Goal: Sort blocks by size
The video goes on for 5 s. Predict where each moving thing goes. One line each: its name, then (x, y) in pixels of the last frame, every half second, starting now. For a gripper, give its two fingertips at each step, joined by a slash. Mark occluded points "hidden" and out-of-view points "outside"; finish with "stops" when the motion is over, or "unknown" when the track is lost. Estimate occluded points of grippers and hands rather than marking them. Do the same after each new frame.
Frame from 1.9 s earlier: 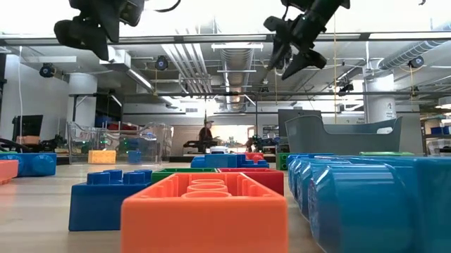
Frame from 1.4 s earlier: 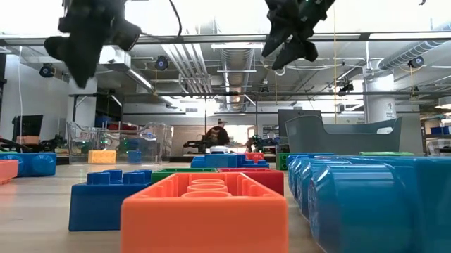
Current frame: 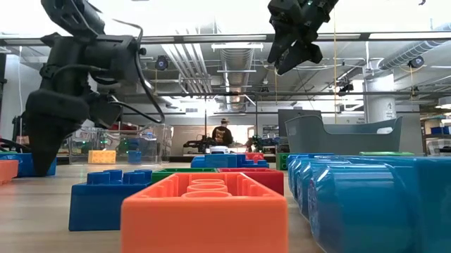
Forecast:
blue toy block: (27, 164) (66, 141) (149, 65) (189, 3) hidden hidden hidden hidden hidden hidden hidden
left gripper: (39, 173)/(42, 176) (71, 147)/(78, 150) (143, 64)/(157, 66) (180, 0)/(195, 0) outside outside outside outside outside outside outside
right gripper: (268, 63)/(278, 74) (268, 64)/(279, 74) (261, 46)/(270, 57) (251, 18)/(258, 32) outside outside outside outside outside outside outside

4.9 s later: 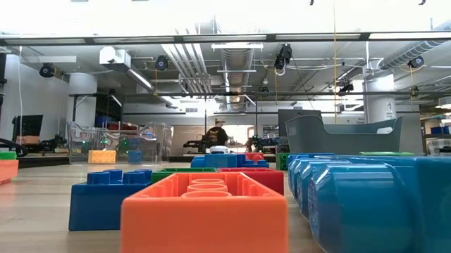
blue toy block: hidden (259, 18) (333, 91) hidden hidden hidden hidden hidden hidden hidden hidden
green toy block: (4, 162) (4, 162) (4, 162) (4, 162) (4, 162) (4, 162) (4, 162) (6, 163) (9, 164) (19, 163) (19, 163)
left gripper: outside (218, 4)/(223, 0) (187, 32)/(201, 20) (185, 35)/(199, 24) (142, 54)/(159, 44) (57, 93)/(85, 91) (10, 136)/(26, 143) (5, 149)/(27, 155) (11, 156)/(44, 156) (41, 150)/(77, 147) (46, 150)/(79, 146)
right gripper: outside (255, 10)/(265, 23) (321, 99)/(337, 95) (309, 102)/(332, 99) (287, 78)/(309, 82) (281, 77)/(304, 83) stops

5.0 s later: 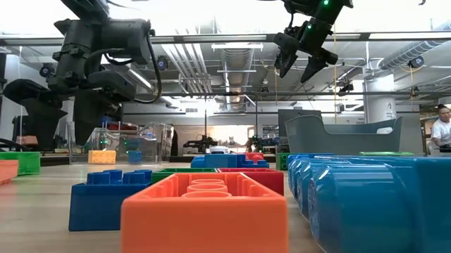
left gripper: (46, 150)/(79, 146) (47, 150)/(80, 146) (50, 150)/(83, 146) (51, 150)/(85, 146) (52, 150)/(87, 146) (53, 150)/(89, 146) (54, 150)/(91, 145) (58, 150)/(95, 144) (61, 150)/(98, 143) stops
right gripper: (281, 77)/(302, 83) (270, 70)/(290, 76) (256, 51)/(275, 65) (259, 55)/(276, 66) (260, 56)/(276, 67) stops

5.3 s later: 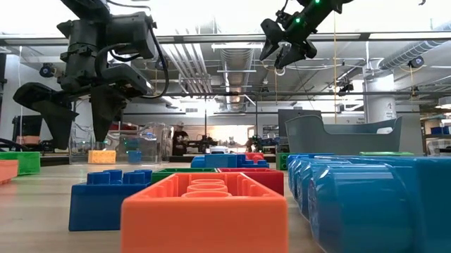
left gripper: (63, 150)/(99, 143) (63, 150)/(100, 143) (65, 150)/(102, 143) (67, 150)/(103, 142) (69, 150)/(105, 141) (59, 149)/(95, 135) (11, 139)/(41, 139) (0, 145)/(32, 149) (0, 156)/(37, 159) (4, 169)/(45, 174) (8, 170)/(46, 175)
right gripper: (260, 60)/(277, 69) (260, 60)/(277, 69) (260, 60)/(277, 69) (260, 60)/(277, 69) (260, 60)/(277, 69) (260, 60)/(277, 69) (260, 60)/(277, 69) (258, 64)/(276, 72) (256, 67)/(274, 75) stops

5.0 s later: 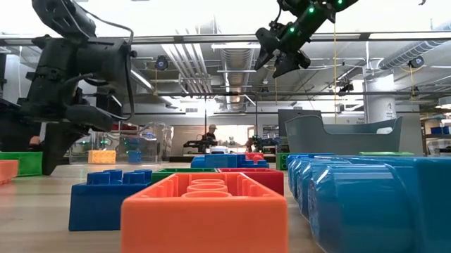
green toy block: (20, 164) (21, 164) (67, 140) (147, 72) hidden hidden hidden hidden hidden hidden (319, 121)
left gripper: (8, 170)/(46, 175) (20, 170)/(49, 174) (66, 141)/(94, 143) (143, 72)/(166, 68) outside outside outside outside outside outside outside
right gripper: (254, 70)/(273, 77) (254, 70)/(273, 77) (256, 50)/(273, 59) (265, 21)/(276, 32) (265, 0)/(267, 1) outside outside outside outside outside (304, 114)/(317, 115)

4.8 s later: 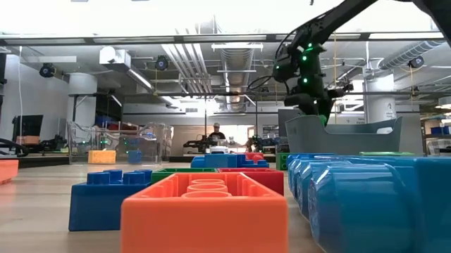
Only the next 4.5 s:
orange toy block: (4, 171) (4, 171) (4, 171) (4, 171) (4, 171) (4, 171) (4, 171) (4, 171) (12, 168) (88, 94)
left gripper: outside (149, 9)/(162, 0) outside (77, 48)/(103, 42) (28, 115)/(68, 111) (19, 135)/(52, 134) (9, 156)/(35, 157) (0, 176)/(19, 180) (5, 172)/(13, 178) (77, 93)/(98, 99)
right gripper: (314, 124)/(325, 126) (290, 98)/(306, 100) (259, 29)/(264, 37) (278, 35)/(281, 39) (278, 43)/(280, 46) (276, 46)/(279, 49) (275, 48)/(277, 52) (273, 51)/(276, 55) (270, 52)/(273, 56) (270, 53)/(273, 57)

